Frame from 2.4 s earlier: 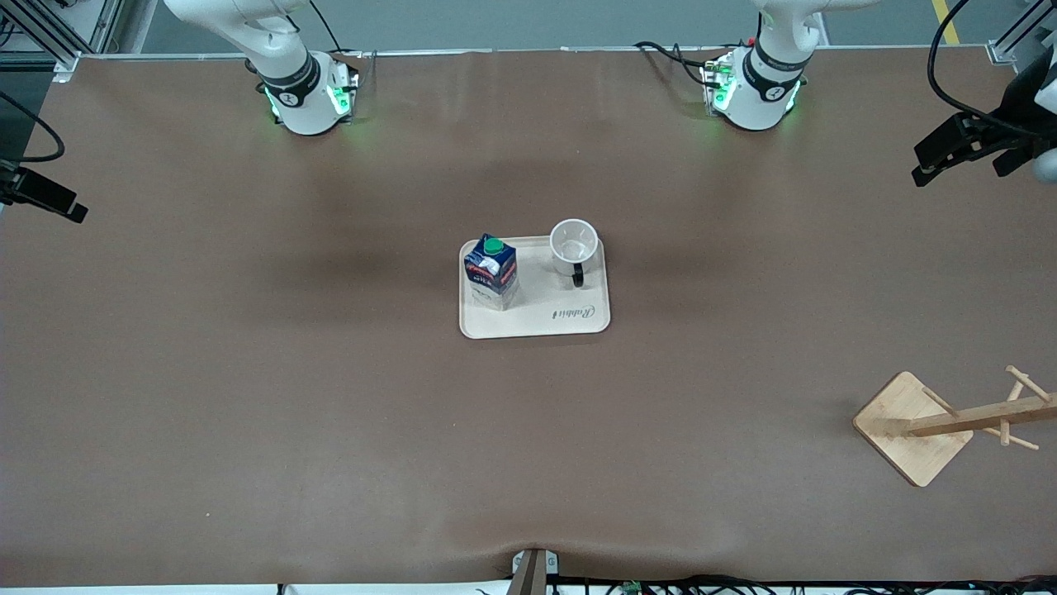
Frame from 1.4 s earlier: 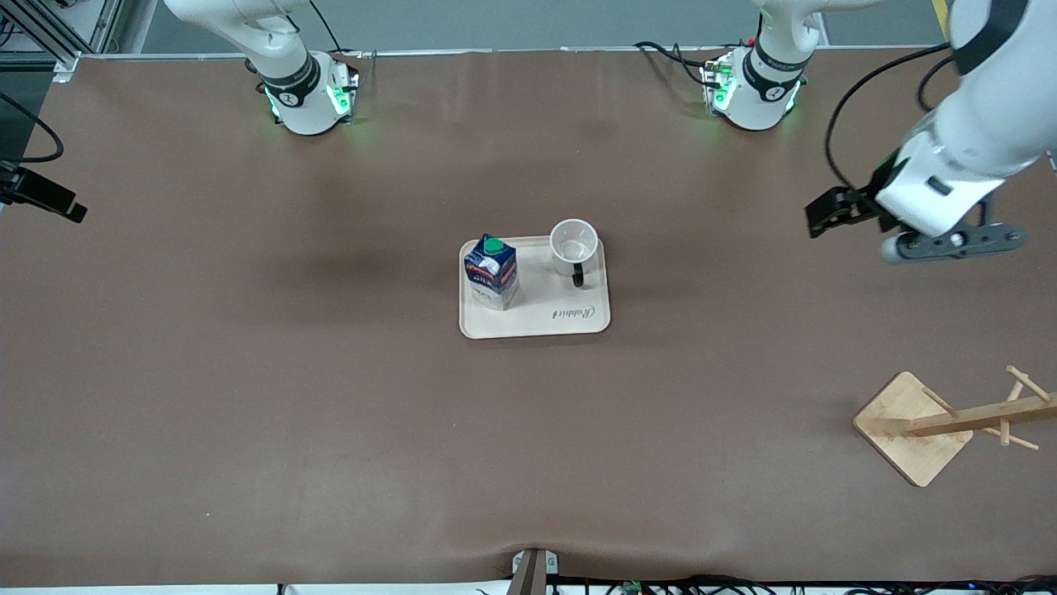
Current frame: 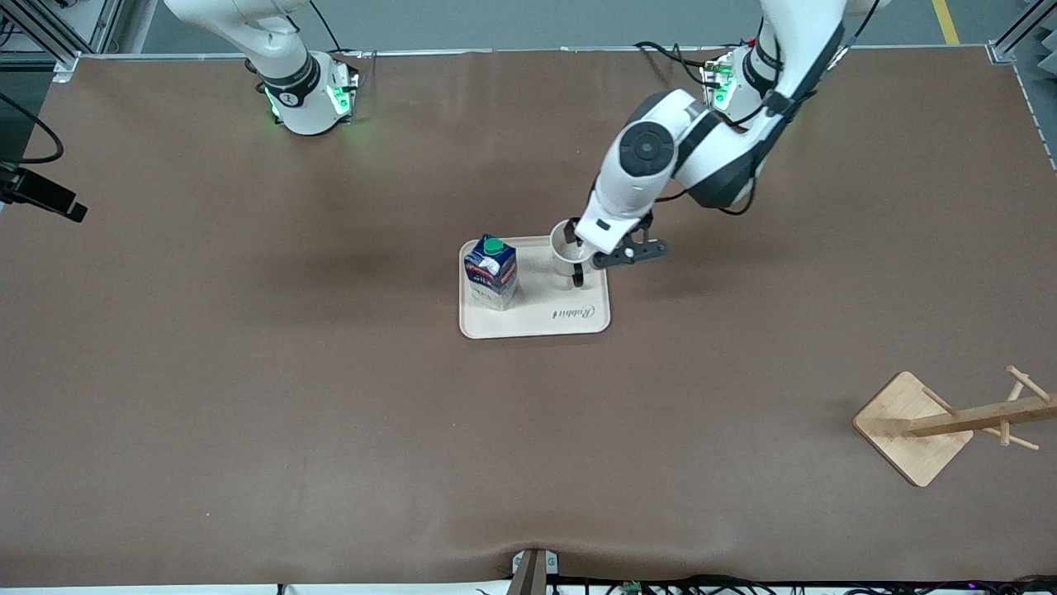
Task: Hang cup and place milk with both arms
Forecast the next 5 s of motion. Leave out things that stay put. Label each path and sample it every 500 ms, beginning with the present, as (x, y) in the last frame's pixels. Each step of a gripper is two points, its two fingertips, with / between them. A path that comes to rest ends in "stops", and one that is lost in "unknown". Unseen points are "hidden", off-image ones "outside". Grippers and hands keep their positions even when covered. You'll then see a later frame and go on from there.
white smiley mug: (573, 250) (572, 250) (566, 259) (599, 283) (693, 301) (809, 292) (924, 284) (974, 294) (987, 315) (992, 325) (996, 332)
blue and white milk carton: (491, 273) (491, 273) (491, 273) (491, 273) (491, 273) (491, 273) (491, 273) (491, 273) (491, 273) (468, 277) (431, 280)
robot's left gripper: (581, 240)/(626, 232) (565, 246)/(601, 237) (578, 252)/(584, 250) (611, 269)/(614, 268) (732, 300)/(735, 299) (886, 302)/(889, 302) (979, 289)/(983, 289) (1024, 300)/(1029, 301) (1019, 325)/(1024, 326) (1021, 332)/(1025, 333) (1031, 344)/(1035, 345)
robot's right gripper: (17, 198)/(81, 215) (38, 209)/(102, 225) (52, 220)/(115, 236) (62, 244)/(125, 256) (93, 264)/(155, 273) (167, 266)/(218, 276) (334, 240)/(379, 261) (433, 235)/(469, 265) (472, 240)/(506, 269) (480, 246)/(508, 265) (448, 257)/(470, 283)

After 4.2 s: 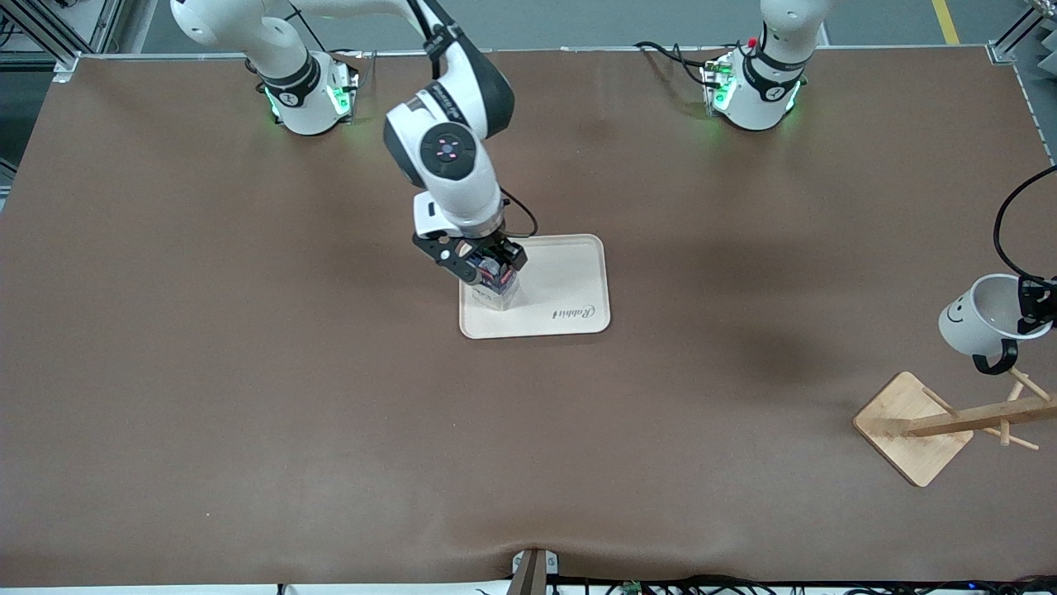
white smiley mug: (989, 321) (993, 328) (998, 334) (997, 347) (994, 364) (990, 381) stops
blue and white milk carton: (492, 274) (455, 278) (418, 281) (359, 287) (286, 294) (213, 301) (198, 301) (206, 293) stops
robot's left gripper: (1022, 329)/(1026, 330) (1023, 337)/(1027, 338) (1034, 346)/(1038, 347) (1032, 351)/(1035, 353) (1025, 356)/(1038, 361) (1001, 354)/(1046, 368) (969, 331)/(1033, 344) (956, 296)/(1026, 298) (929, 277)/(1000, 275) (925, 258)/(1001, 256) (923, 218)/(1003, 213)
robot's right gripper: (476, 240)/(512, 265) (470, 251)/(499, 272) (408, 259)/(431, 286) (306, 263)/(336, 282) (158, 276)/(189, 287) (158, 283)/(188, 290) (164, 282)/(193, 289) (155, 277)/(197, 286) (139, 272)/(184, 281) (108, 259)/(158, 268) (17, 235)/(84, 245)

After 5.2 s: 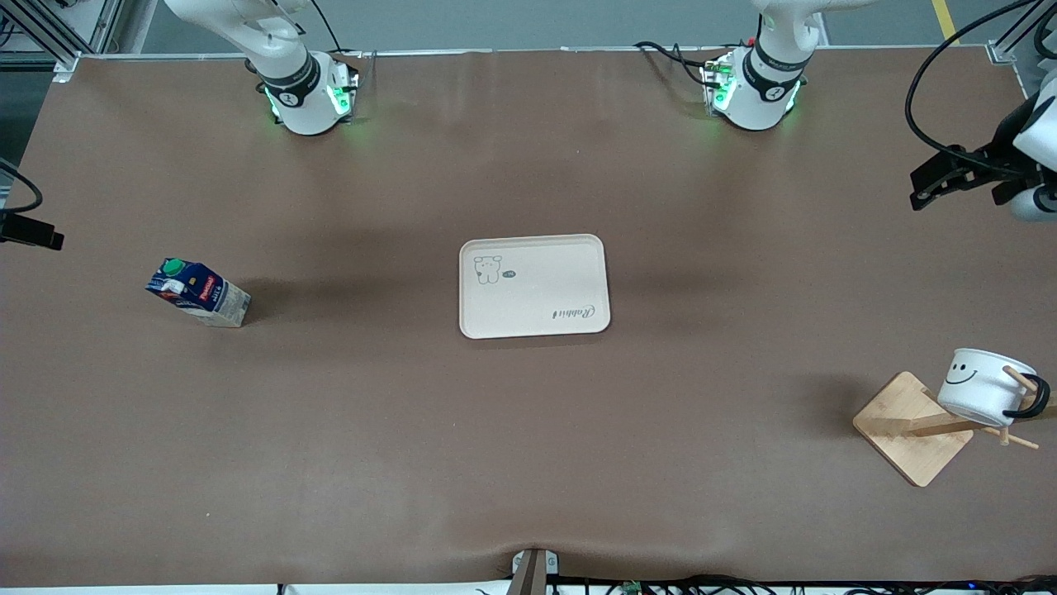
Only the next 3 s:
robot's left gripper: (916, 203)/(991, 198) (895, 180)/(967, 175) (890, 178)/(961, 177) (898, 177)/(970, 174) (894, 189)/(964, 187) (903, 194)/(975, 191) (908, 194)/(981, 192)
robot's right gripper: outside/(58, 242) outside/(13, 239) outside/(12, 246) outside/(9, 244) outside/(38, 253) outside/(35, 225) outside/(32, 182)

